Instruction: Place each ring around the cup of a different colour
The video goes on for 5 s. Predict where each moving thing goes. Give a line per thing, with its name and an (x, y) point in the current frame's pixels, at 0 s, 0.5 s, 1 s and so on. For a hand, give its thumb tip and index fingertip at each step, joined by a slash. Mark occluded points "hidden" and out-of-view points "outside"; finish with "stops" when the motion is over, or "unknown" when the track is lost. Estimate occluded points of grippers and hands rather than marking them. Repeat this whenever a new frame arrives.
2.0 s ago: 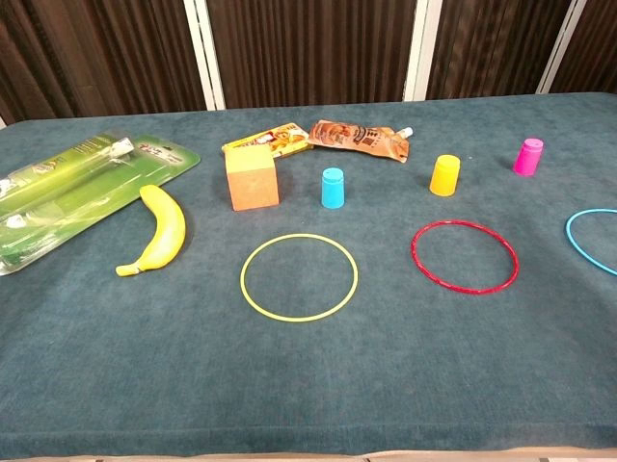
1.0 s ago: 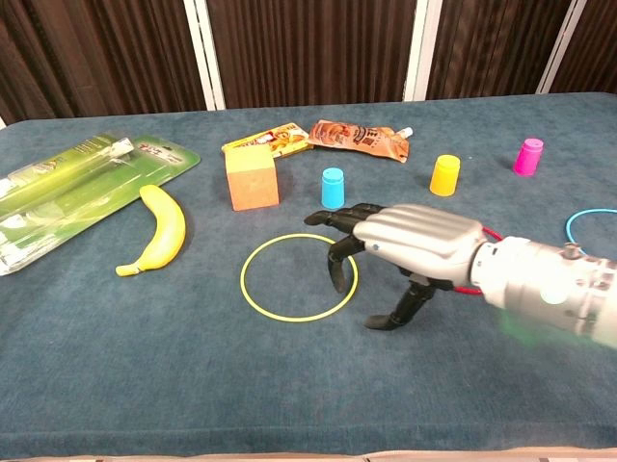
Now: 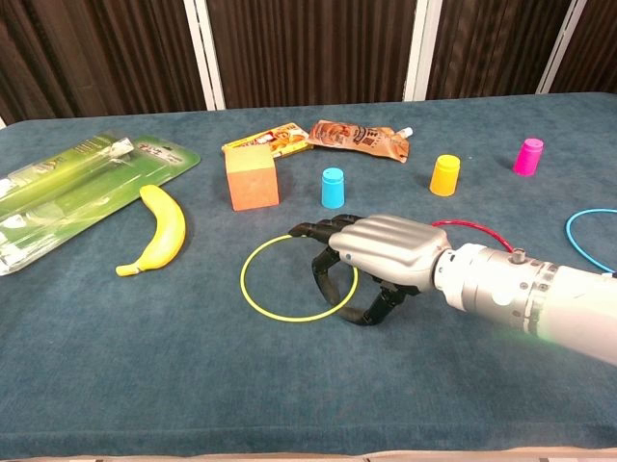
yellow ring: (299, 277) (299, 277) (299, 272) (287, 237) (271, 177) (342, 159) (348, 197) (347, 204) stops
five-fingered robot hand: (339, 311)/(337, 304) (339, 312)/(337, 306) (338, 302)/(337, 295) (325, 260)/(323, 253) (310, 195)/(307, 188) (368, 174)/(365, 168) (382, 202)/(341, 146) (513, 255)/(490, 240) (516, 276)/(509, 272) (506, 289)/(501, 284) (503, 294)/(499, 288)

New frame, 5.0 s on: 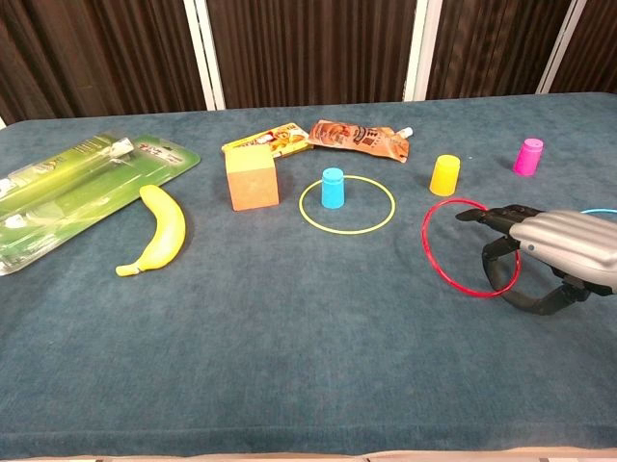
red ring: (470, 247) (467, 222) (458, 159) (443, 141) (436, 187) stops
five-fingered robot hand: (503, 294)/(499, 288) (496, 268)/(492, 262) (479, 204)/(476, 198) (461, 183)/(458, 177) (478, 184)/(461, 167) (608, 252)/(581, 230) outside outside outside outside outside

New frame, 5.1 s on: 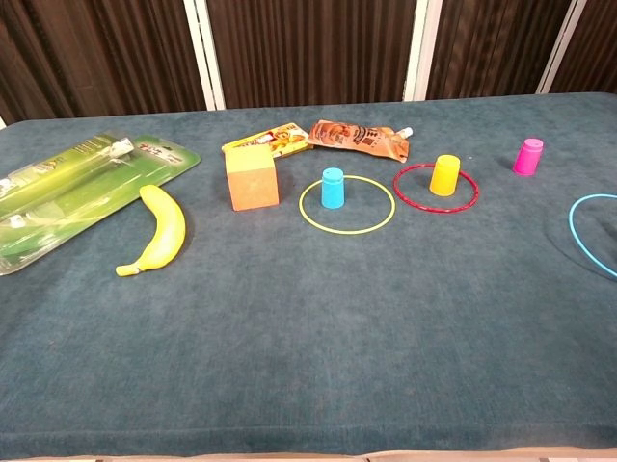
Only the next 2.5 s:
blue ring: (615, 237) (611, 193) (571, 144) (531, 143) (522, 172) (522, 172)
five-fingered robot hand: outside (615, 232)/(615, 225) (586, 187)/(585, 180) (565, 159)/(554, 144) (580, 156)/(557, 127) outside

